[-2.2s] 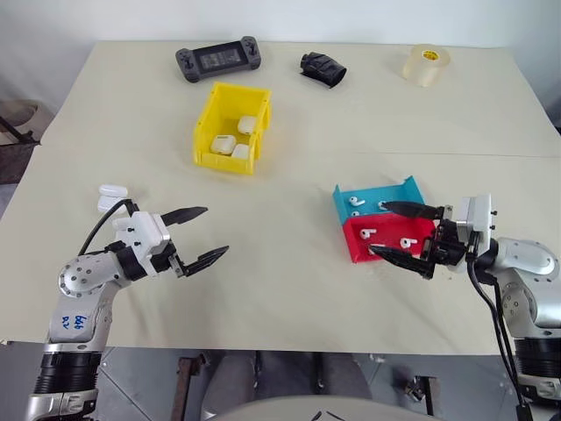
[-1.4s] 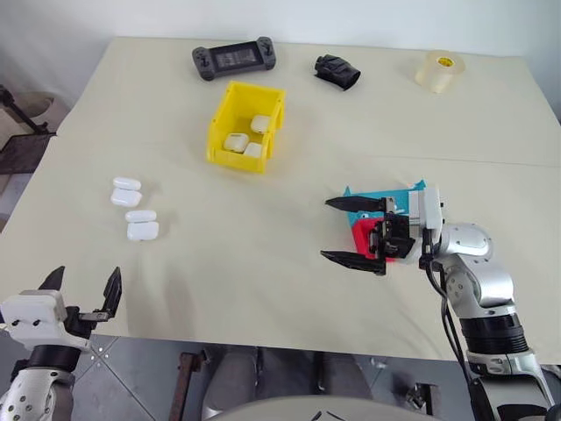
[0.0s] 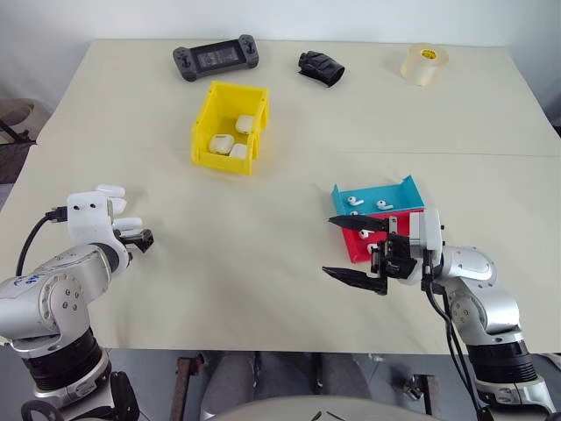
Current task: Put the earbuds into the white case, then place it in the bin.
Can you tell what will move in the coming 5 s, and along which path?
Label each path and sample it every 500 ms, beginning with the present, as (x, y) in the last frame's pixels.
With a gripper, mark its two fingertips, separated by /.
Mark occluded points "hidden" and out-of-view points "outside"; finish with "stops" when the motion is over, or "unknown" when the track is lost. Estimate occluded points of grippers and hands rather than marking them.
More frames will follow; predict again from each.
white earbud charging case: (128, 232) (129, 231) (137, 217) (186, 206) (264, 237) (288, 249) (312, 260) (322, 268) (322, 268) (321, 268) (321, 257)
white earbud: hidden hidden (405, 242) hidden (415, 246) (416, 246) (417, 246) (417, 246) (416, 246) (412, 247) (404, 213)
left gripper: (103, 233)/(147, 233) (110, 233)/(147, 232) (123, 220)/(157, 220) (176, 201)/(207, 218) (259, 221)/(277, 260) (287, 230)/(301, 274) (314, 239)/(325, 287) (325, 245)/(334, 297) (326, 245)/(335, 296) (325, 245)/(333, 296) (325, 233)/(332, 287)
right gripper: (328, 219)/(322, 268) (327, 224)/(319, 272) (328, 223)/(319, 272) (356, 218)/(344, 265) (415, 225)/(396, 269) (415, 225)/(402, 269) (415, 225)/(407, 269) (409, 230)/(409, 267) (410, 235)/(412, 258) (407, 240)/(407, 253) (400, 205)/(395, 220)

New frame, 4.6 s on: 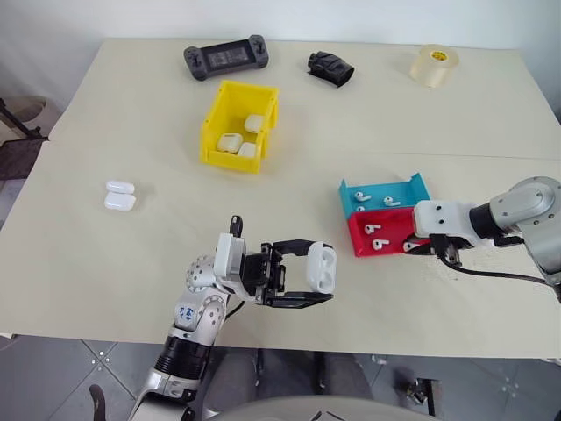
white earbud charging case: (321, 268) (321, 254) (329, 234) (330, 220) (328, 218) (327, 221) (328, 222) (327, 222) (324, 221) stops
white earbud: (411, 246) (402, 204) (374, 193) (359, 201) (354, 193) (347, 190) (345, 205) (343, 213) (340, 212) stops
left gripper: (325, 245)/(333, 296) (325, 231)/(331, 284) (331, 213)/(340, 265) (331, 201)/(341, 251) (329, 201)/(340, 250) (329, 204)/(339, 253) (330, 205)/(339, 254) (329, 206)/(339, 252) (326, 205)/(336, 251) stops
right gripper: (407, 240)/(406, 253) (399, 196)/(393, 212) (371, 183)/(361, 198) (357, 190)/(345, 205) (352, 181)/(340, 196) (346, 177)/(333, 193) (344, 193)/(332, 208) (342, 202)/(330, 218) (339, 200)/(328, 216) stops

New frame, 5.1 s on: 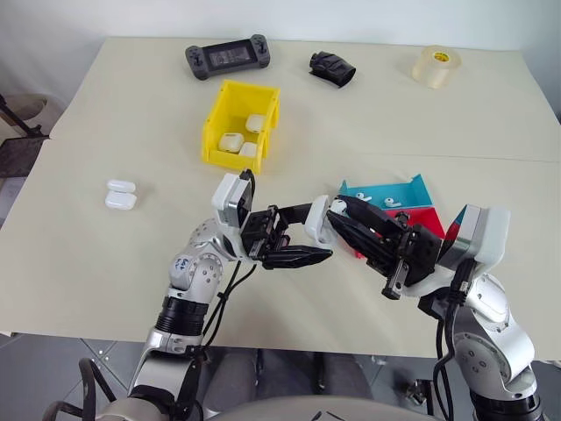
white earbud charging case: (322, 223) (323, 225) (330, 228) (326, 236) (322, 245) (321, 251) (325, 258) (331, 262) (336, 257) (330, 255) (328, 253)
white earbud: (338, 208) (336, 210) (342, 216) (337, 225) (332, 235) (330, 242) (332, 249) (338, 253) (344, 247) (337, 246) (336, 243)
left gripper: (324, 207)/(333, 253) (325, 209)/(332, 255) (331, 212)/(339, 257) (329, 218)/(335, 265) (326, 224)/(331, 274) (326, 230)/(330, 280) (328, 238)/(336, 287) (334, 241)/(342, 292) (338, 234)/(347, 287) (333, 233)/(341, 283) (332, 231)/(340, 281)
right gripper: (337, 196)/(326, 211) (335, 199)/(325, 216) (341, 205)/(332, 222) (395, 220)/(377, 245) (449, 236)/(422, 268) (450, 210)/(425, 251) (411, 173)/(399, 210) (400, 173)/(393, 205) (396, 181)/(391, 208) (394, 187)/(391, 202) (382, 188)/(381, 204)

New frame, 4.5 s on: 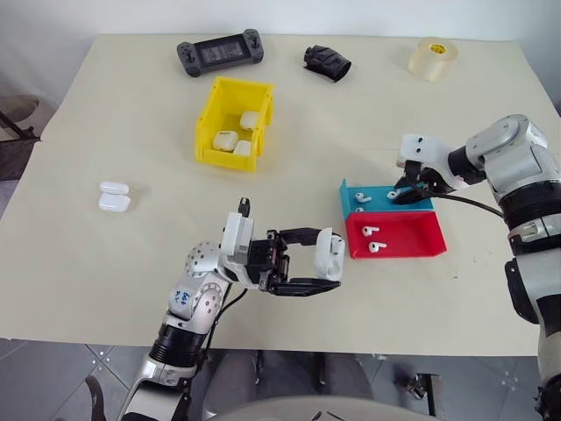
white earbud charging case: (330, 255) (328, 253) (327, 251) (326, 250) (326, 250) (326, 244) (324, 228) (323, 212) (329, 202) (329, 199) (329, 198)
white earbud: (337, 246) (336, 243) (335, 241) (334, 240) (334, 240) (333, 234) (332, 219) (330, 204) (337, 192) stops
white earbud: (363, 197) (363, 197) (363, 197) (362, 197) (362, 196) (361, 194) (360, 190) (359, 186) (346, 190) (339, 201) (337, 202)
left gripper: (333, 233)/(341, 283) (332, 231)/(340, 281) (330, 230)/(340, 279) (330, 229)/(339, 278) (330, 229)/(339, 278) (329, 223)/(338, 272) (327, 209)/(336, 256) (324, 195)/(334, 240) (330, 187)/(340, 231) (330, 185)/(340, 228) (330, 183)/(339, 227)
right gripper: (394, 187)/(391, 202) (382, 188)/(381, 204) (370, 190)/(370, 205) (359, 190)/(359, 206) (356, 190)/(355, 203) (358, 188)/(355, 200) (357, 183)/(351, 196) (357, 177)/(348, 193) (345, 181)/(336, 195) (339, 193)/(329, 206) (337, 193)/(328, 206)

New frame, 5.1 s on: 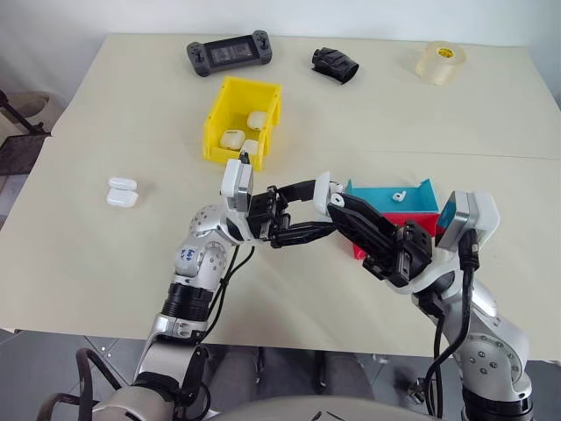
white earbud charging case: (329, 197) (328, 197) (327, 197) (328, 206) (331, 225) (333, 242) (329, 203) (257, 132) (237, 122) (245, 140) (252, 140)
left gripper: (330, 183)/(339, 226) (329, 182)/(340, 227) (329, 181)/(340, 227) (331, 189)/(339, 233) (335, 207)/(337, 247) (341, 224)/(337, 260) (328, 184)/(337, 221) (245, 123)/(273, 137) (223, 117)/(253, 124) (227, 114)/(265, 138) (186, 199)/(209, 238)
right gripper: (337, 193)/(328, 206) (345, 200)/(334, 219) (354, 206)/(340, 231) (357, 215)/(344, 238) (340, 221)/(332, 234) (322, 225)/(318, 231) (360, 242)/(357, 247) (410, 224)/(384, 250) (425, 210)/(386, 246) (416, 213)/(380, 248) (408, 203)/(382, 246)

